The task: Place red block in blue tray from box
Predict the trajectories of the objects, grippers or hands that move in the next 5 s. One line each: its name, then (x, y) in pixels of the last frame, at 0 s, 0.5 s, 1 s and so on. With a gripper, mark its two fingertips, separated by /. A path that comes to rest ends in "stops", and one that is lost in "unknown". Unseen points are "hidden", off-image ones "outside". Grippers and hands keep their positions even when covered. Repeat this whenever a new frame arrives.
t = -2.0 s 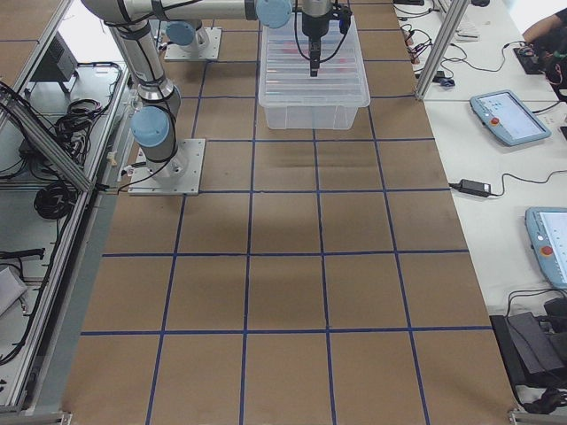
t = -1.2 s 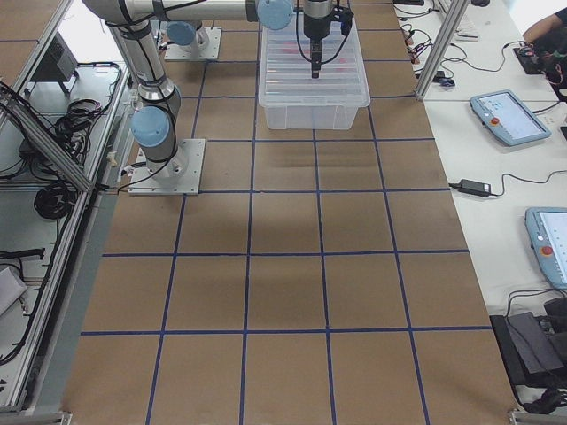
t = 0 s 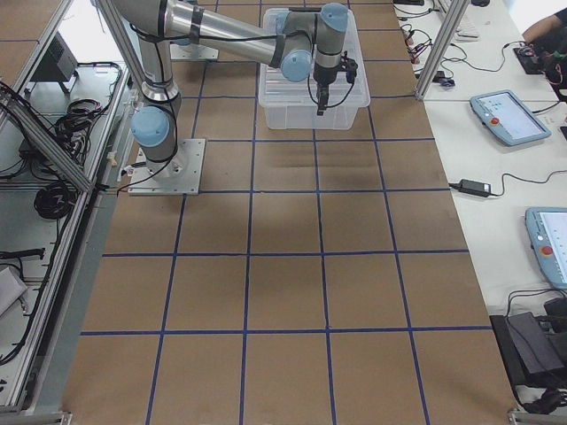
clear plastic box lid: (313, 55) (313, 55) (313, 63) (313, 73) (313, 83) (312, 86) stops
robot's left gripper: outside outside outside outside outside/(305, 5) (306, 7)/(307, 17) (307, 21)/(307, 31) (308, 30)/(309, 41) (308, 42)/(309, 52) (304, 52)/(306, 59) (309, 52)/(310, 55)
robot's right gripper: (320, 100)/(320, 117) (321, 107)/(322, 122) (319, 118)/(324, 130) (319, 125)/(324, 134) (319, 134)/(323, 143) (319, 138)/(323, 147) (319, 142)/(322, 152) (330, 120)/(332, 133) (326, 72)/(329, 90) (309, 57)/(311, 76) (305, 56)/(307, 74)

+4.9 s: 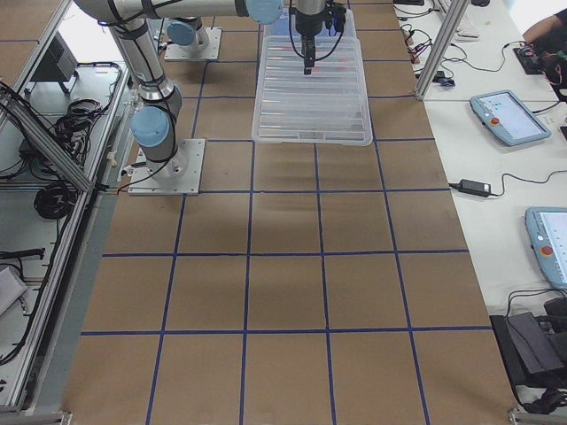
robot's left gripper: (308, 54)/(309, 57) (316, 32)/(317, 35) (317, 5)/(318, 9) outside (303, 10)/(303, 13) (303, 16)/(303, 20) outside outside outside outside outside
robot's right gripper: (305, 56)/(307, 74) (305, 56)/(307, 75) (305, 56)/(307, 75) (305, 57)/(307, 75) (304, 57)/(307, 75) (306, 58)/(308, 77) (312, 81)/(311, 101) (312, 120)/(313, 142) (310, 144)/(311, 165) stops

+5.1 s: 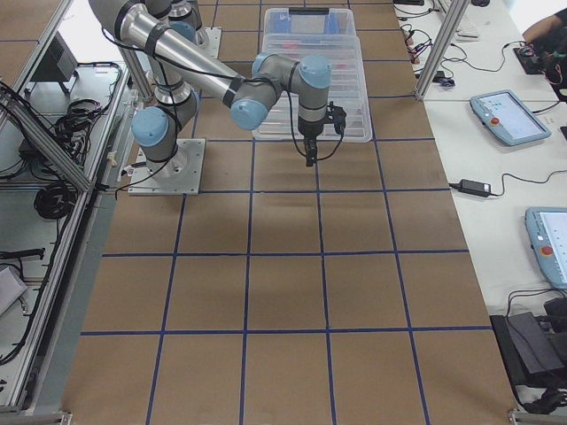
clear plastic box lid: (312, 87) (313, 78) (312, 66) (311, 56) stops
robot's right gripper: (308, 145)/(310, 165) (309, 134)/(314, 153) (309, 117)/(314, 136) (308, 106)/(313, 124) (311, 104)/(316, 121) (320, 90)/(325, 108) (313, 56)/(319, 74) (311, 52)/(315, 70) stops

